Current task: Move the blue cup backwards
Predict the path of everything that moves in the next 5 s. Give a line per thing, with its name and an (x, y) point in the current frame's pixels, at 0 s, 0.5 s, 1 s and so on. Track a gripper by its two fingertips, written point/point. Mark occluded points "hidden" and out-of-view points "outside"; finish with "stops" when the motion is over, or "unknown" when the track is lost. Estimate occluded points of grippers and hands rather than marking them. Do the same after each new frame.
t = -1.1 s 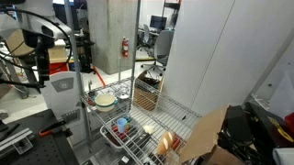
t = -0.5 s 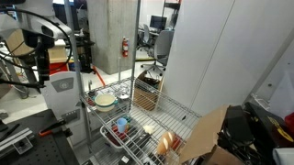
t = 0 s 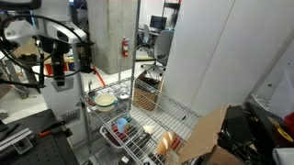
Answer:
blue cup: (122, 125) (122, 125) (122, 125) (122, 125) (122, 125) (122, 125) (124, 123) (134, 113) (138, 108) (140, 104) (142, 100)
gripper: (61, 85)/(60, 72) (92, 98)/(88, 86) (105, 111)/(100, 99) (112, 121)/(105, 110) (120, 121)/(112, 111) (121, 123)/(113, 114) (122, 127)/(119, 123) (130, 119)/(130, 118) (142, 97)/(142, 97) stops

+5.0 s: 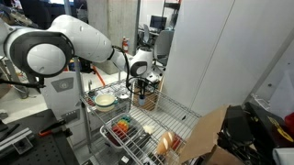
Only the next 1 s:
gripper: (142, 99)/(142, 98) (141, 97)/(142, 92) (143, 76)/(142, 69)

